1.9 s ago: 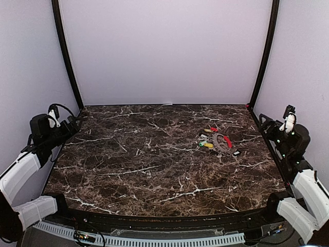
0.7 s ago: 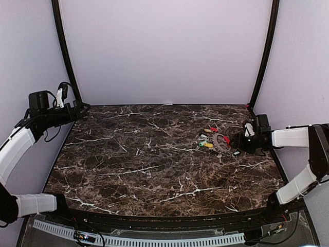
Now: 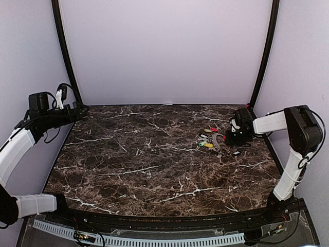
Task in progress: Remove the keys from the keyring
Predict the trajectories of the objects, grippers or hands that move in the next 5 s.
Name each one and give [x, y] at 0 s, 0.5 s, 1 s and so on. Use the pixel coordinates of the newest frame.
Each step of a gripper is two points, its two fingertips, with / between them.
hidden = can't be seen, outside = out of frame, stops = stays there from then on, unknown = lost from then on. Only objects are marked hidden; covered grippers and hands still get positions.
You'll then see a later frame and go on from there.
large metal keyring with red grip and tagged keys: [218, 143] [218, 142] [194, 155] [183, 165] [179, 169] [179, 169] [179, 169] [181, 169] [182, 169] [185, 164] [198, 163]
key with black-and-white tag: [236, 153] [236, 153] [216, 160] [207, 166] [198, 169] [198, 169] [198, 169] [198, 169] [201, 166] [202, 153] [201, 140]
robot's left gripper: [78, 113]/[89, 108] [77, 113]/[89, 108] [78, 115]/[89, 111] [100, 121]/[110, 119] [139, 148]/[148, 148] [158, 157]/[164, 158] [167, 159]/[172, 159] [169, 163]/[172, 164] [168, 164]/[172, 164] [165, 144]/[172, 148] [177, 145]/[179, 151]
robot's right gripper: [226, 142]/[232, 142] [228, 141]/[230, 141] [204, 154]/[206, 153] [191, 159]/[191, 159] [195, 162]/[200, 161] [198, 161]/[204, 162] [197, 163]/[202, 164] [195, 164]/[197, 165] [199, 165]/[199, 165] [199, 145]/[199, 145] [198, 131]/[198, 131]

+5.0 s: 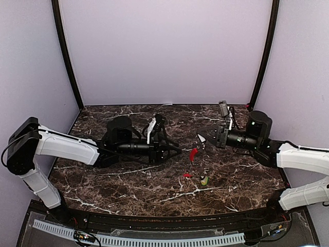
large metal keyring with red grip and tagged keys: [199, 163] [200, 155] [201, 156] [200, 157] [199, 157] [202, 158] [200, 159] [194, 162] [189, 165] [183, 169] [177, 160]
key with black-and-white tag: [201, 139] [204, 133] [204, 133] [204, 133] [204, 134] [204, 134] [203, 137] [197, 146] [190, 155] [184, 160] [179, 153]
robot's left gripper: [179, 146]/[181, 152] [192, 141]/[194, 145] [198, 145]/[200, 148] [203, 142]/[206, 146] [203, 142]/[207, 146] [203, 143]/[206, 146] [205, 145]/[205, 146] [201, 149]/[201, 149] [191, 151]/[191, 151] [182, 152]/[182, 152] [178, 146]/[178, 146]
robot's right gripper: [198, 131]/[199, 131] [202, 125]/[202, 125] [202, 124]/[202, 124] [202, 125]/[202, 125] [202, 125]/[202, 125] [202, 126]/[202, 126] [202, 126]/[203, 126] [204, 128]/[204, 128] [202, 136]/[205, 135] [197, 154]/[194, 143] [188, 161]/[186, 153]

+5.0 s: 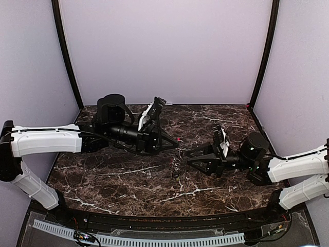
large metal keyring with red grip and tagged keys: [177, 160] [177, 166] [177, 162] [176, 159] [173, 161] [170, 158] [171, 161] [167, 163] [162, 161] [164, 159] [165, 158]
key with black-and-white tag: [179, 152] [179, 152] [179, 150] [179, 147] [182, 145] [182, 145] [178, 149] [173, 151] [172, 151] [173, 148] [174, 147]
robot's left gripper: [178, 145]/[178, 145] [176, 141]/[176, 141] [176, 140]/[176, 140] [175, 140]/[175, 140] [171, 141]/[171, 141] [169, 140]/[169, 140] [165, 143]/[165, 143] [164, 142]/[164, 142] [160, 140]/[160, 140] stops
robot's right gripper: [187, 162]/[186, 154] [182, 158]/[182, 152] [176, 157]/[177, 152] [175, 153]/[175, 152] [178, 150]/[178, 150] [182, 149]/[182, 148] [178, 154]/[178, 154] [171, 157]/[171, 156] [171, 156]/[171, 156] [173, 155]/[173, 154] [176, 152]/[176, 151]

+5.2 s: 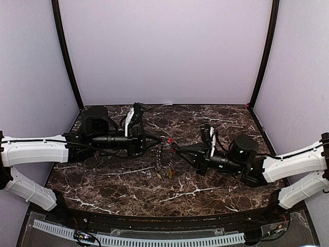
large metal keyring with red grip and tagged keys: [166, 158] [163, 157] [163, 158] [165, 158] [166, 157] [167, 157] [167, 157] [169, 154] [166, 149] [166, 150] [171, 160]
key with black-and-white tag: [174, 146] [174, 144] [175, 143] [176, 140] [175, 138] [172, 137] [169, 136] [171, 135] [165, 132] [163, 135] [165, 145]
robot's left gripper: [160, 138]/[160, 138] [160, 138]/[160, 139] [162, 138]/[162, 138] [163, 139]/[163, 139] [164, 139]/[164, 139] [165, 141]/[165, 141] [166, 139]/[167, 139] [170, 136]/[170, 137] [166, 130]/[166, 130] [165, 128]/[165, 128] [169, 141]/[169, 141]
robot's right gripper: [177, 151]/[177, 151] [177, 149]/[177, 149] [178, 148]/[178, 148] [180, 145]/[180, 144] [180, 143]/[180, 143] [174, 142]/[174, 141] [172, 141]/[172, 141] [166, 147]/[168, 143] [163, 159]/[165, 144] [180, 147]/[184, 134] [180, 138]/[180, 128]

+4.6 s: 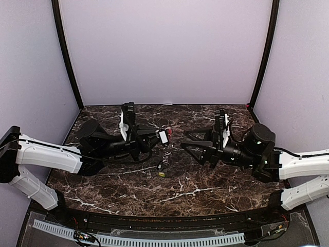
large metal keyring with red grip and tagged keys: [166, 152] [173, 163] [171, 163] [175, 162] [174, 164] [174, 167] [176, 167] [176, 168] [182, 166] [180, 166] [175, 174]
key with black-and-white tag: [163, 137] [166, 147] [166, 150] [168, 152] [170, 153] [170, 155] [171, 158] [171, 158] [173, 160] [174, 161] [169, 163]
robot's left gripper: [167, 132]/[167, 133] [169, 143]/[169, 144] [169, 145]/[169, 146] [170, 141]/[169, 150] [165, 143]/[164, 155] [168, 144]/[168, 150] [171, 150]/[171, 152] [171, 150]/[171, 150] [173, 150]/[173, 150] [175, 153]/[175, 153] [173, 154]/[173, 154]
robot's right gripper: [181, 143]/[185, 133] [177, 141]/[177, 134] [172, 145]/[172, 145] [177, 144]/[177, 144] [178, 147]/[178, 147] [176, 152]/[176, 152] [176, 153]/[176, 153] [179, 151]/[179, 151] [182, 149]/[182, 149] [181, 145]/[181, 145] [186, 152]/[189, 139]

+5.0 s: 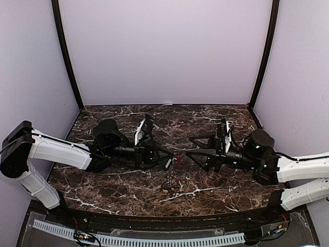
large metal keyring with red grip and tagged keys: [174, 174] [177, 180] [172, 180] [172, 180] [171, 180] [175, 176] [178, 169] [182, 161] [181, 163] stops
key with black-and-white tag: [168, 164] [167, 170] [168, 169] [167, 169] [167, 167] [172, 165] [172, 165] [151, 155] [129, 155] [120, 159] [122, 161]
robot's left gripper: [173, 155]/[173, 155] [171, 161]/[171, 161] [170, 160]/[170, 160] [170, 160]/[170, 160] [170, 159]/[170, 159] [171, 155]/[171, 155] [173, 158]/[173, 158] [152, 148]/[152, 148] [115, 152]/[115, 152] [112, 153]/[120, 152] [132, 138]/[139, 142]
robot's right gripper: [187, 152]/[190, 138] [178, 160]/[182, 152] [175, 167]/[178, 161] [172, 168]/[174, 165] [171, 165]/[171, 165] [179, 159]/[179, 159] [181, 153]/[181, 153] [189, 143]/[189, 143] [187, 145]/[187, 145] [186, 148]/[186, 148] [187, 144]/[187, 144]

